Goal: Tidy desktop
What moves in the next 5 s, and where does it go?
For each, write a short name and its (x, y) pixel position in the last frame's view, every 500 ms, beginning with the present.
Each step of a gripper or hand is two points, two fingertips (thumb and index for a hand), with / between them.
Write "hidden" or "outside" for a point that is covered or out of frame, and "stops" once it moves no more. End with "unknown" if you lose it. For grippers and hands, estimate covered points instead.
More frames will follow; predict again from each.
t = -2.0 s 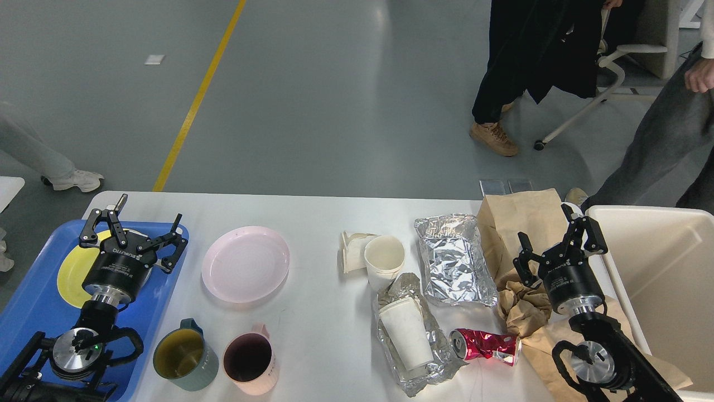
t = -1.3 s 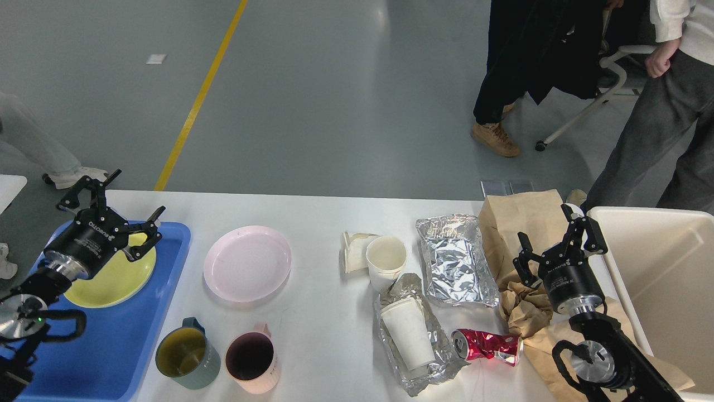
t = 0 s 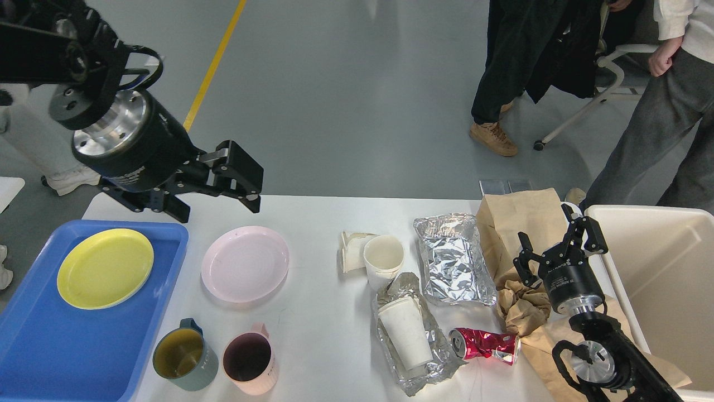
teal mug: (185, 356) (185, 356) (185, 356) (185, 356) (185, 356) (185, 356) (185, 356) (156, 333) (131, 292) (109, 264) (2, 290)
bystander's hand: (648, 70)/(654, 76) (648, 70)/(654, 75) (648, 69)/(654, 75) (653, 69)/(658, 74) (661, 71)/(667, 77) (666, 71)/(672, 77) stops
robot's left gripper: (260, 199)/(197, 207) (198, 207)/(127, 223) (214, 188)/(149, 208) (170, 286)/(112, 302) (165, 344)/(117, 364) (187, 355)/(154, 367) (163, 370)/(163, 370) (150, 369)/(150, 369) (106, 296)/(106, 296) (65, 270)/(65, 270) outside

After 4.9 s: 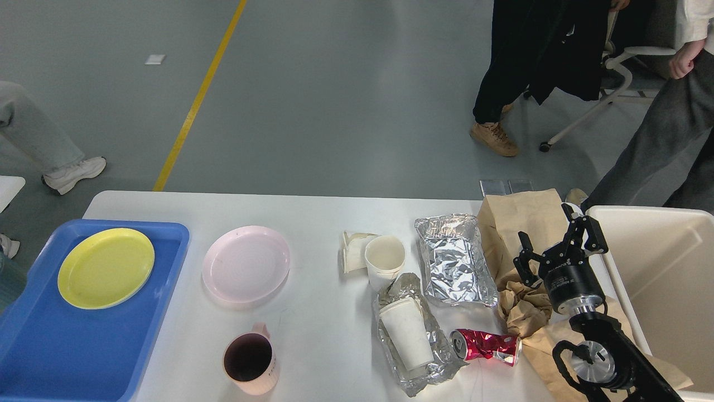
teal mug: (0, 285) (10, 317) (9, 342) (13, 341) (17, 339) stops
robot's left gripper: outside outside outside outside (6, 321)/outside (6, 333)/outside (19, 285)/outside (191, 195)/(124, 209) (246, 205)/(178, 218) (235, 265)/(173, 280) (239, 348)/(187, 361)

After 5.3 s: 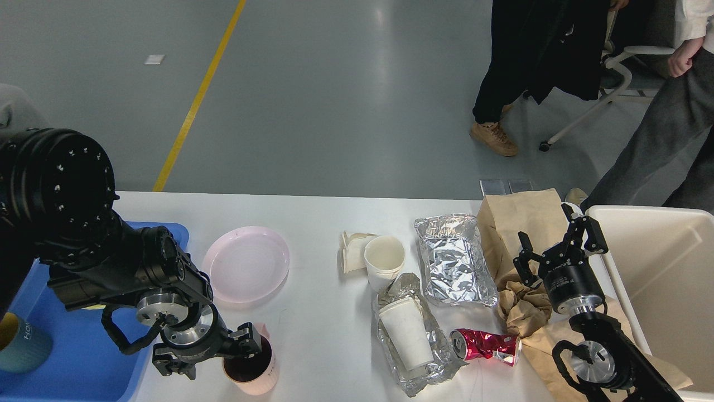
pink mug: (251, 362) (251, 362) (251, 363) (247, 355) (226, 297) (206, 259) (107, 272) (81, 324) (84, 334) (94, 347) (99, 354)
bystander's hand: (668, 70)/(674, 76) (667, 70)/(673, 76) (668, 71)/(674, 77) (668, 71)/(674, 77) (667, 71)/(673, 76) (667, 71)/(673, 77) (668, 71)/(673, 77) (666, 70)/(672, 76) (668, 54)/(672, 68) (676, 33)/(677, 57) (687, 15)/(690, 39)
robot's left gripper: (243, 358)/(192, 370) (248, 353)/(212, 362) (230, 375)/(228, 376) (228, 374)/(228, 374) (203, 293)/(203, 293) (169, 261)/(168, 261) (58, 285)/(55, 285) (57, 334)/(56, 335) (61, 357)/(60, 357) (98, 354)/(50, 376) (86, 355)/(33, 380)

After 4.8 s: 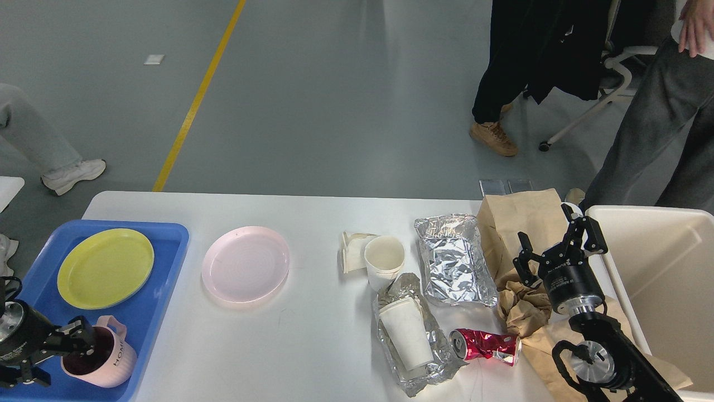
bystander's hand: (681, 20)/(681, 50) (696, 7)/(702, 24) (697, 8)/(704, 24) (702, 7)/(709, 22) outside outside outside outside outside outside outside
robot's left gripper: (92, 355)/(41, 379) (77, 348)/(22, 370) (117, 257)/(56, 273) (192, 205)/(125, 218) (219, 202)/(166, 227) (230, 259)/(196, 289) (218, 280)/(191, 315) (209, 280)/(189, 308) (219, 281)/(208, 297) (212, 295)/(211, 296) (217, 297)/(217, 297)

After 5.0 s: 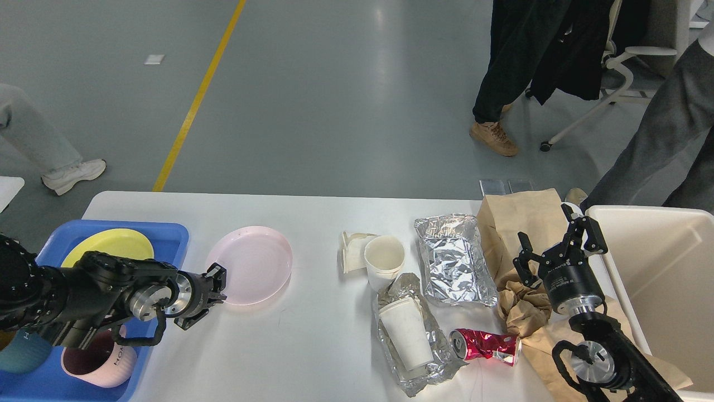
pink plate: (249, 266) (247, 247) (232, 202) (103, 191) (61, 229) (101, 255) (104, 265) stops
robot's left gripper: (217, 297)/(217, 297) (209, 280)/(209, 280) (184, 235)/(184, 235) (53, 229)/(53, 229) (21, 270)/(21, 270) (65, 291)/(65, 291) (70, 286)/(55, 312) (68, 266)/(43, 309) (69, 147)/(96, 189) (108, 124)/(157, 152) (123, 173)/(173, 195)

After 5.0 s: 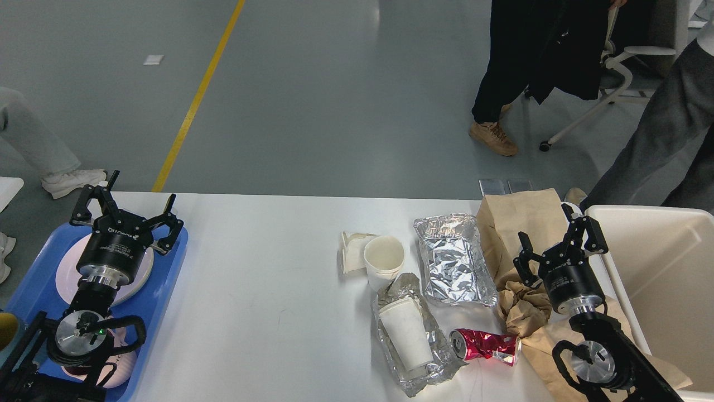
robot's left gripper: (123, 173)/(173, 195) (132, 187)/(181, 205) (115, 170)/(166, 187) (126, 192)/(176, 207) (131, 187)/(179, 203) stops
robot's right gripper: (563, 199)/(523, 225) (563, 199)/(523, 225) (563, 199)/(523, 225) (562, 199)/(523, 225) (563, 199)/(523, 225) (563, 199)/(524, 225) (563, 199)/(523, 225) (592, 193)/(548, 216) (590, 199)/(548, 225) (568, 193)/(528, 220) (577, 175)/(537, 204)

